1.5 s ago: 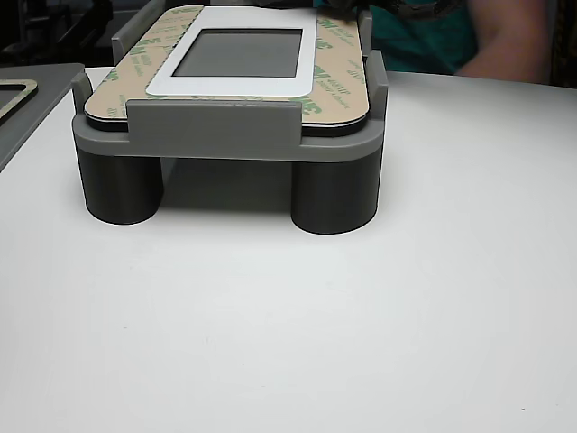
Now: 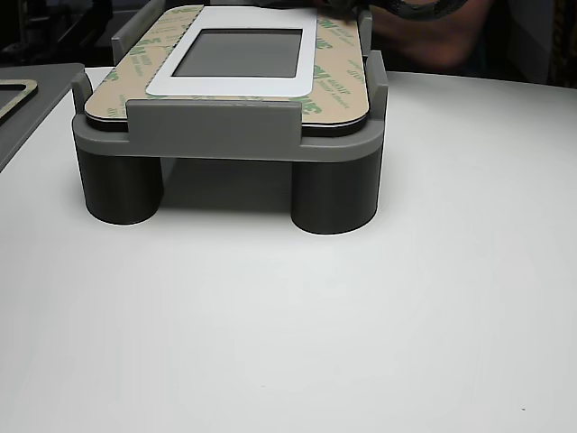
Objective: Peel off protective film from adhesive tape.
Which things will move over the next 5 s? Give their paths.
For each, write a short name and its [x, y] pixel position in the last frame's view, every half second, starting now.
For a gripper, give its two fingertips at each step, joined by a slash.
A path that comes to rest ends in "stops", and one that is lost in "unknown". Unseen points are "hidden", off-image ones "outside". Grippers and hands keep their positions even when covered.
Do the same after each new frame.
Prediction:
left gripper: outside outside outside outside outside outside outside outside [215, 9]/[230, 5] [217, 15]/[232, 10] [218, 22]/[233, 14]

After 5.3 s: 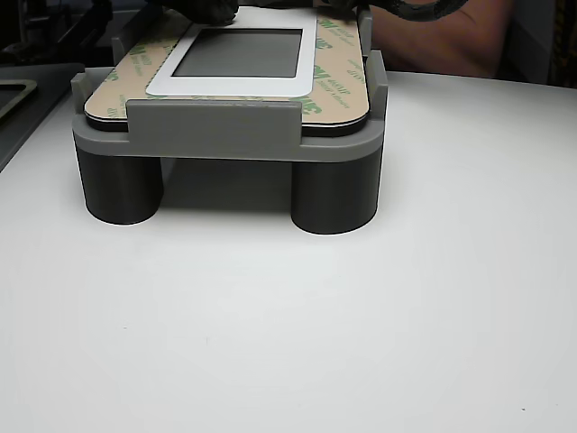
left gripper: [219, 25]/[234, 16] [218, 25]/[233, 16] [217, 24]/[232, 16] [216, 24]/[230, 16] [214, 24]/[229, 15] [211, 23]/[226, 14] [209, 23]/[224, 14] [208, 21]/[223, 13] [207, 19]/[224, 11] stops

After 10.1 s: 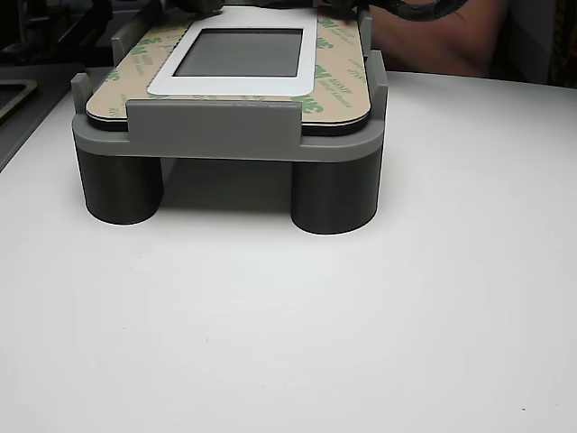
left gripper: [203, 15]/[219, 9] [198, 13]/[213, 8] [192, 11]/[207, 7] [191, 11]/[206, 6] [194, 13]/[209, 7] [197, 16]/[213, 10] [189, 11]/[203, 6] [182, 5]/[193, 2] [177, 2]/[187, 0] outside outside

